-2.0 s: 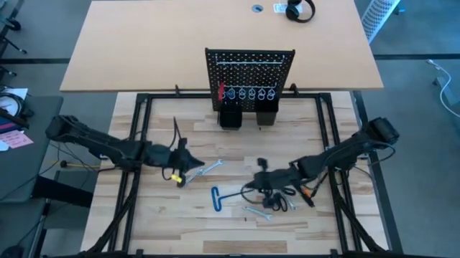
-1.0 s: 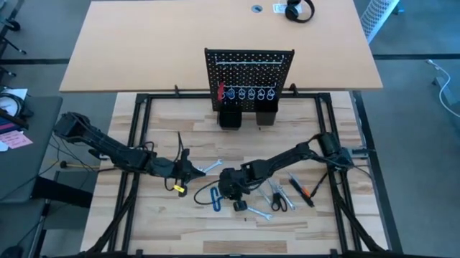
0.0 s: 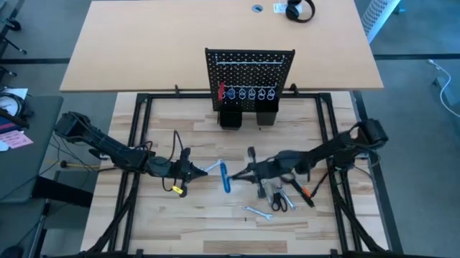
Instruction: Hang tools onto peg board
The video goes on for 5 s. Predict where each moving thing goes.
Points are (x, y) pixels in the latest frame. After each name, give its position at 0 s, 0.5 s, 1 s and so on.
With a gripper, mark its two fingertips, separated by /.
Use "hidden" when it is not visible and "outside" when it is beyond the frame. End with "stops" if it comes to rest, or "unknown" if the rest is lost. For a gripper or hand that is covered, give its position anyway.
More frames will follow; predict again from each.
blue T-handle hex key: (231, 178) (232, 181) (232, 185) (233, 187) (234, 187) (233, 182) (231, 174) (230, 170) (238, 159) (250, 120) (250, 88)
robot's left gripper: (208, 175)/(208, 175) (230, 171)/(230, 177) (250, 179)/(250, 189) (250, 185)/(249, 188) (249, 188)/(249, 188) (243, 179)/(243, 179) (228, 162)/(228, 162) (227, 161)/(227, 161) (226, 162)/(227, 164) (207, 158)/(210, 163) (205, 157)/(207, 162)
robot's right gripper: (233, 177)/(233, 176) (238, 177)/(238, 176) (237, 183)/(237, 182) (237, 185)/(237, 184) (236, 186)/(236, 185) (237, 187)/(234, 178) (248, 176)/(248, 165) (232, 175)/(235, 165) (234, 163)/(235, 161) (253, 108)/(254, 107) (250, 91)/(251, 90)

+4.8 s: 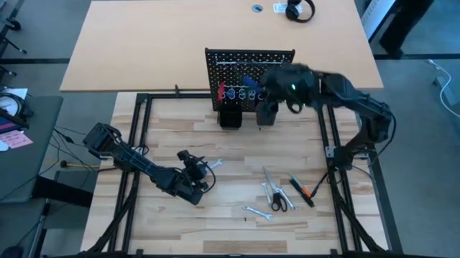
blue T-handle hex key: (252, 86) (246, 90) (248, 84) (249, 80) (247, 85) (246, 85) (244, 83) (239, 87) (235, 88) stops
robot's right gripper: (253, 89)/(254, 87) (249, 91)/(250, 90) (255, 83)/(256, 81) (251, 84)/(252, 82) (251, 87)/(251, 85) (249, 87)/(250, 86) (245, 86)/(246, 84) (241, 82)/(243, 77) (245, 86)/(251, 75) (257, 125)/(259, 116) (255, 96)/(255, 95)

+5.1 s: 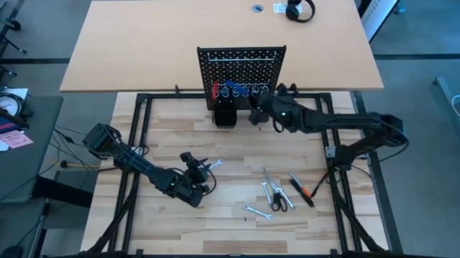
robot's right gripper: (253, 92)/(253, 92) (240, 96)/(240, 96) (245, 100)/(245, 100) (261, 152)/(261, 151) (267, 189)/(267, 186) (278, 216)/(280, 205) (277, 213)/(282, 207) (281, 209)/(284, 206) (279, 207)/(283, 203) (279, 205)/(285, 201) (282, 203)/(284, 200)

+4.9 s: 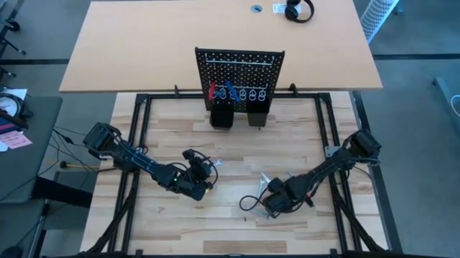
black-handled scissors: (277, 191) (280, 186) (266, 193) (250, 188) (247, 185) (244, 186) (251, 183) stops
small silver wrench: (259, 191) (258, 191) (258, 191) (258, 191) (258, 191) hidden hidden hidden hidden hidden (267, 197)
robot's right gripper: (281, 204)/(285, 201) (276, 193)/(278, 190) (267, 195)/(269, 190) (263, 199)/(268, 188) (248, 201)/(253, 195) (247, 208)/(251, 203) (250, 203)/(255, 196) (251, 202)/(257, 197) (255, 199)/(257, 196) (254, 200)/(257, 195) (249, 195)/(254, 188)

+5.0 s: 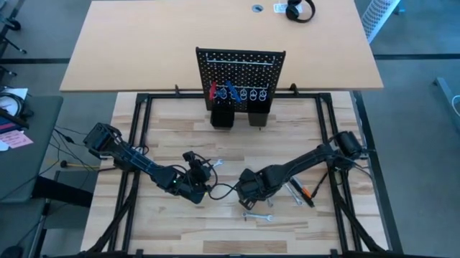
black-handled scissors: (253, 186) (255, 189) (257, 191) (255, 191) (254, 191) (255, 189) (261, 181) (264, 176) (262, 176) (263, 183) (260, 189)
small silver wrench: (267, 197) hidden hidden hidden hidden hidden hidden (279, 183) stops
robot's left gripper: (211, 160)/(213, 165) (211, 160)/(213, 165) (211, 160)/(213, 165) (211, 161)/(213, 166) (211, 162)/(213, 167) (211, 162)/(213, 167) (211, 162)/(213, 167) (211, 162)/(213, 167) (211, 162)/(213, 167) (213, 161)/(215, 166) (235, 183)/(233, 187)
robot's right gripper: (249, 195)/(254, 188) (241, 211)/(243, 204) (256, 210)/(260, 203) (244, 210)/(251, 206) (247, 209)/(252, 206) (255, 204)/(258, 198) (273, 193)/(277, 186) (265, 191)/(274, 182) (267, 194)/(273, 188) (273, 194)/(275, 191) (274, 197)/(275, 194)

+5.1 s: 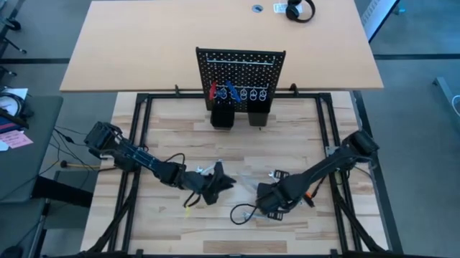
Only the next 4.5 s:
black-handled scissors: (259, 190) (253, 191) (253, 191) (252, 190) (254, 187) (252, 178) (242, 173) (231, 168) (230, 170) (228, 171)
robot's left gripper: (236, 181)/(234, 185) (239, 175)/(236, 180) (239, 174)/(239, 175) (238, 175)/(238, 175) (239, 175)/(239, 175) (237, 174)/(237, 174) (222, 165)/(222, 165) (219, 170)/(219, 170) stops
robot's right gripper: (273, 197)/(273, 194) (259, 196)/(260, 192) (258, 196)/(258, 193) (256, 199)/(257, 191) (261, 194)/(262, 185) (268, 193)/(269, 183) (262, 182)/(265, 173) (235, 181)/(235, 171) (238, 177)/(238, 166) (228, 177)/(227, 167)

